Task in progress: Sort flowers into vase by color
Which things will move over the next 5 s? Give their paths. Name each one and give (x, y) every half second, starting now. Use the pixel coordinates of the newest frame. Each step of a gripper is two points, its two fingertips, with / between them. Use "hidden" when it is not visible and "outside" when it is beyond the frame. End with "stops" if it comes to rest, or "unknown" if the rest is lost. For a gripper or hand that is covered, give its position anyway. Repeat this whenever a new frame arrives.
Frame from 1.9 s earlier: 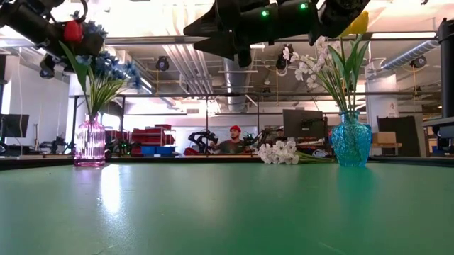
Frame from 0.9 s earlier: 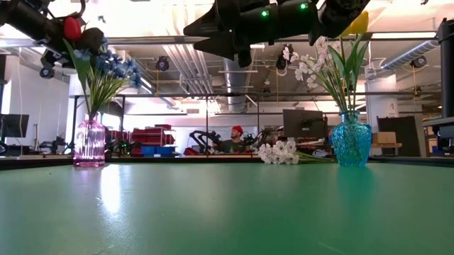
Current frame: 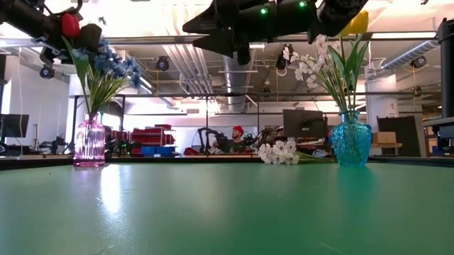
pink ribbed glass vase: (90, 142) (90, 142) (86, 142) (82, 142) (80, 142) (80, 142) (81, 142) (82, 142) (84, 142) stops
robot's left gripper: (98, 66)/(107, 63) (98, 65)/(103, 64) (100, 68)/(100, 68) (97, 74)/(97, 74) (98, 78)/(98, 78) (91, 76)/(100, 74) (87, 77)/(103, 73) (86, 76)/(103, 72) (90, 77)/(106, 71) (90, 79)/(106, 73) (93, 85)/(109, 77)
robot's right gripper: (183, 30)/(192, 43) (183, 29)/(192, 42) (183, 31)/(193, 44) (183, 31)/(193, 44) (183, 31)/(193, 44) (186, 31)/(197, 41) (193, 25)/(206, 30) (189, 20)/(201, 25) (190, 20)/(202, 25) (192, 30)/(202, 37) (204, 44)/(211, 49)

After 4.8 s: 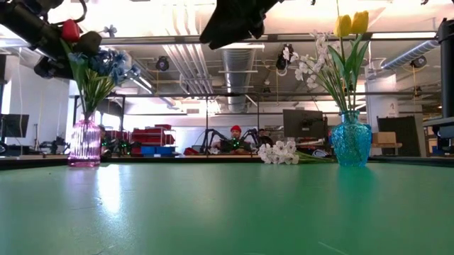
red tulip with green stem: (78, 73) (79, 74) (78, 75) (74, 67) (74, 68) (75, 69) (75, 70) (77, 72) (71, 62) (67, 56) (68, 57)
robot's left gripper: (91, 81)/(107, 75) (91, 86)/(107, 79) (87, 89)/(107, 80) (77, 82)/(98, 73) (75, 85)/(97, 76) (75, 85)/(97, 76) (74, 87)/(97, 78) (74, 89)/(99, 79) (70, 75)/(93, 66) (68, 79)/(92, 70) (70, 84)/(94, 76)
robot's right gripper: (202, 43)/(211, 49) (199, 40)/(207, 45) (197, 38)/(204, 43) (196, 38)/(204, 43) (197, 39)/(204, 44) (197, 39)/(204, 44) (197, 40)/(205, 44) (198, 40)/(205, 45) (196, 41)/(205, 46) (195, 41)/(204, 47) (180, 39)/(193, 49)

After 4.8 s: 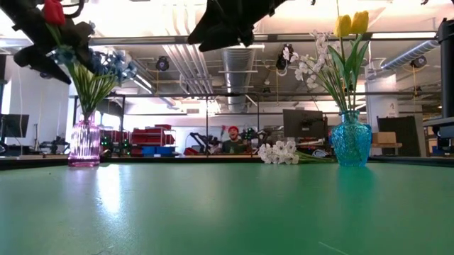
red tulip with green stem: (68, 57) (67, 57) (69, 61) (73, 63) (83, 62) (96, 64) (102, 70) (100, 70) (98, 69) (99, 68) (104, 67)
pink ribbed glass vase: (84, 142) (84, 142) (95, 142) (105, 142) (110, 142) (113, 142) (125, 142) (129, 142) (130, 142) (134, 142) (137, 142)
bunch of blue flowers: (92, 81) (92, 82) (101, 84) (109, 86) (114, 85) (119, 87) (127, 88) (127, 87) (129, 87) (133, 86) (134, 86)
robot's left gripper: (71, 82)/(94, 73) (71, 87)/(95, 77) (78, 93)/(102, 83) (80, 100)/(104, 88) (94, 97)/(114, 82) (112, 94)/(130, 78) (114, 100)/(132, 85) (110, 99)/(128, 86) (107, 100)/(125, 87) (108, 102)/(128, 87) (109, 104)/(131, 86)
robot's right gripper: (189, 43)/(199, 50) (167, 56)/(183, 64) (166, 48)/(183, 55) (165, 61)/(181, 67) (153, 70)/(169, 76) (137, 91)/(155, 96) (134, 102)/(151, 109) (134, 117)/(151, 120) (138, 114)/(155, 115) (145, 115)/(161, 116) (147, 117)/(162, 117)

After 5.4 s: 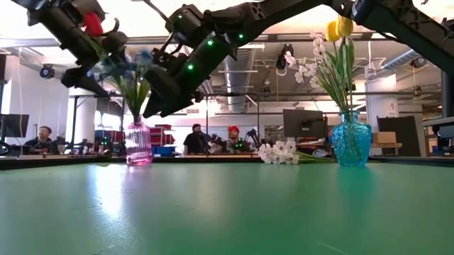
red tulip with green stem: (109, 67) (117, 64) (100, 46) (83, 28) (57, 65) (27, 139) (14, 168) stops
robot's left gripper: (110, 97)/(132, 79) (113, 87)/(135, 72) (117, 74)/(137, 59) (102, 51)/(120, 39) (100, 38)/(113, 20) (95, 34)/(104, 8) (109, 25)/outside (113, 39)/outside (63, 63)/(75, 25) (52, 97)/(77, 73) (49, 110)/(78, 97)
robot's right gripper: (145, 115)/(160, 115) (144, 113)/(159, 113) (144, 113)/(160, 114) (150, 105)/(165, 106) (153, 99)/(165, 100) (169, 85)/(177, 88) (173, 76)/(181, 80) (176, 81)/(183, 83) (178, 81)/(183, 82) (185, 85)/(186, 84) (211, 80)/(207, 80)

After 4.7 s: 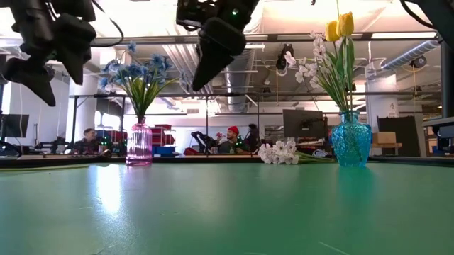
red tulip with green stem: (14, 168) (14, 168) (14, 168) (14, 168) (11, 169) (23, 170) (34, 171) (34, 171) (39, 171) (66, 137) (93, 158)
robot's left gripper: (52, 104)/(78, 85) (43, 114)/(71, 104) (43, 131)/(68, 135) (14, 152)/(37, 169) (6, 173)/(24, 188) (36, 168)/(43, 172) (44, 145)/(44, 145) (23, 158)/(24, 162) (14, 180)/(14, 181) (57, 138)/(57, 138) (126, 124)/(123, 123)
robot's right gripper: (196, 89)/(195, 88) (219, 72)/(214, 73) (239, 70)/(233, 73) (253, 65)/(244, 69) (267, 55)/(258, 63) (300, 18)/(284, 36) outside/(293, 21) outside/(291, 20) outside/(286, 17) outside/(267, 7) (284, 14)/(269, 34)

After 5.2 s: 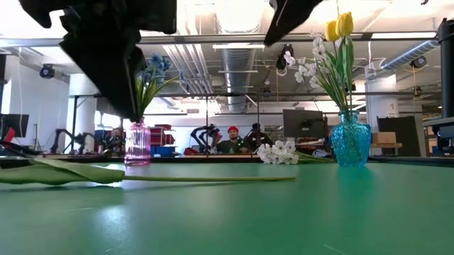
red tulip with green stem: (103, 176) (103, 176) (103, 176) (103, 176) (103, 176) (100, 176) (146, 157) (232, 74) (247, 21) (236, 7) (236, 18)
robot's left gripper: (135, 117)/(131, 115) (118, 52)/(112, 41) (122, 8)/outside outside outside outside outside outside outside outside outside
robot's right gripper: (282, 28)/(268, 45) (214, 59)/(216, 74) (125, 114)/(149, 120) (98, 159)/(115, 163) (113, 178)/(123, 177) (113, 194)/(119, 192) (175, 155)/(175, 155) (246, 79)/(246, 79) (236, 9)/(236, 9) outside outside

